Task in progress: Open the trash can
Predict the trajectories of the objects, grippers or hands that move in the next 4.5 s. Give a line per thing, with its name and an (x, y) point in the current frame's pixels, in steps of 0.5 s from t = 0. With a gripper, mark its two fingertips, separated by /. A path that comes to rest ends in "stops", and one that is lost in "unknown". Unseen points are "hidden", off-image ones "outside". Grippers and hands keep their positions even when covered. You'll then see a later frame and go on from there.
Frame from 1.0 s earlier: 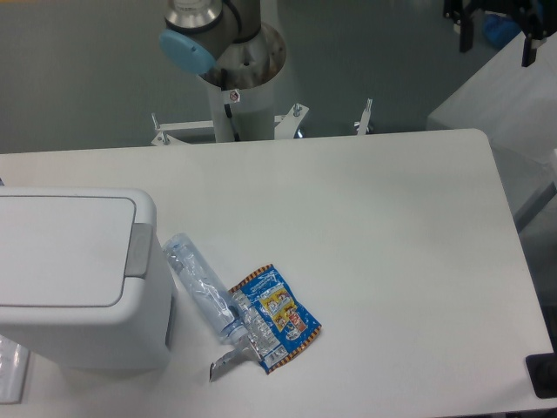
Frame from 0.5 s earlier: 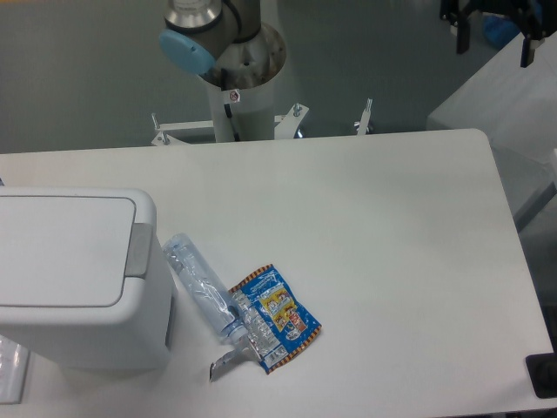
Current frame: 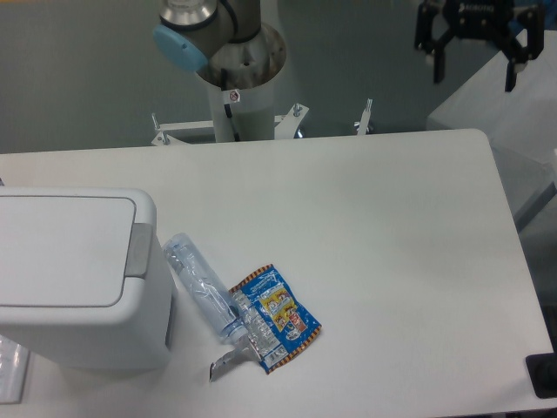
white trash can lid: (64, 251) (64, 251) (64, 251) (64, 251) (64, 251) (64, 251) (64, 251) (64, 251) (64, 251) (2, 185)
gripper: (513, 87)/(444, 82) (471, 124)/(398, 125) (384, 164)/(315, 165) (304, 210)/(235, 217) (252, 234)/(186, 245) (229, 237)/(165, 248) (226, 239)/(163, 251) (220, 239)/(157, 253) (214, 242)/(151, 256) (214, 243)/(151, 257)

